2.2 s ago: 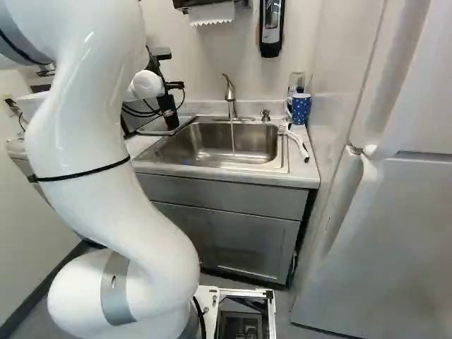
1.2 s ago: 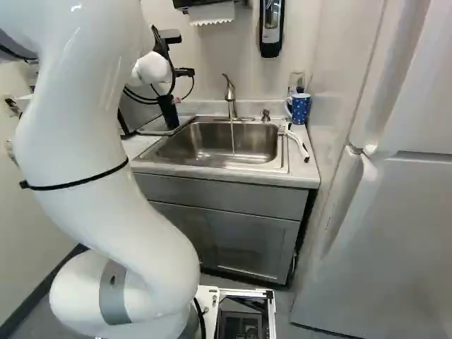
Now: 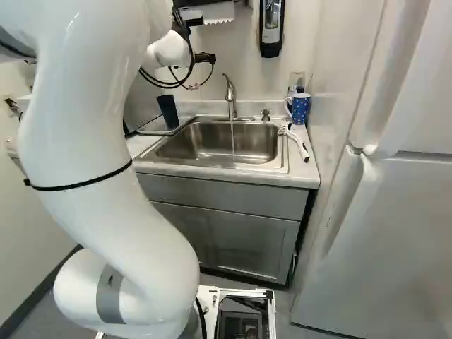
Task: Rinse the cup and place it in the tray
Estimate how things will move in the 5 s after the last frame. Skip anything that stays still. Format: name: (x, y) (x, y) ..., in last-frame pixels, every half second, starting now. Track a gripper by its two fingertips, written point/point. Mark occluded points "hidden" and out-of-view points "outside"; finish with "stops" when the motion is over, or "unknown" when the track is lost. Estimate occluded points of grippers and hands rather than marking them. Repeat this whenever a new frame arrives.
black gripper with orange tips: (187, 61)/(215, 60) (194, 61)/(222, 60) (196, 65)/(225, 64) (197, 69)/(226, 68) (197, 70)/(226, 69) (197, 71)/(226, 69) (198, 71)/(227, 70) (198, 71)/(227, 70) (198, 70)/(228, 69) (198, 70)/(231, 69) (200, 71)/(234, 70)

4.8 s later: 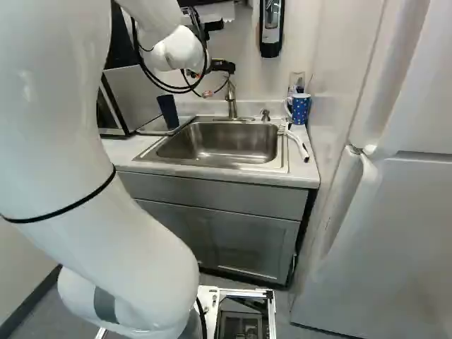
metal faucet handle: (228, 82) (228, 82) (228, 82) (228, 82) (228, 82) (228, 82) (228, 82) (230, 81) (234, 79) (239, 78) (242, 77)
black gripper with orange tips: (199, 71)/(232, 69) (200, 74)/(237, 73) (203, 88)/(240, 87) (203, 111)/(241, 109) (204, 126)/(241, 123) (204, 131)/(241, 129) stops

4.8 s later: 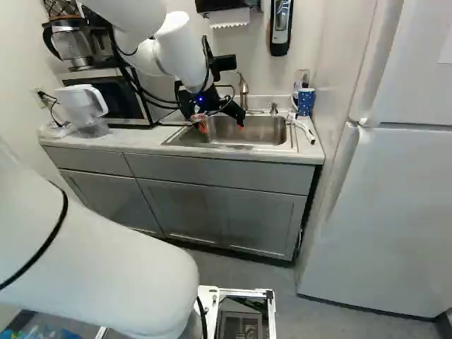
black gripper with orange tips: (204, 131)/(241, 129) (204, 131)/(241, 129) (204, 131)/(241, 129) (204, 131)/(241, 130) (204, 131)/(241, 130) (204, 131)/(241, 130) (203, 132)/(240, 131) (203, 134)/(239, 133) (201, 136)/(238, 135) (198, 140)/(236, 140) (195, 145)/(232, 144)

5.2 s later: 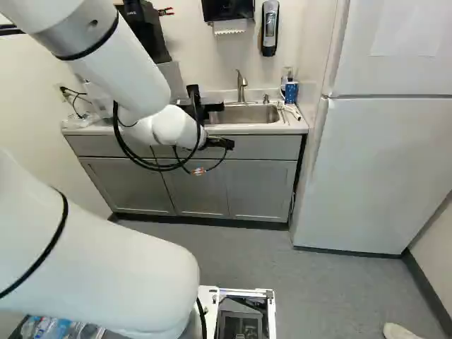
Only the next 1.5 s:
black gripper with orange tips: (194, 147)/(231, 146) (190, 153)/(228, 153) (187, 157)/(226, 157) (185, 161)/(225, 161)

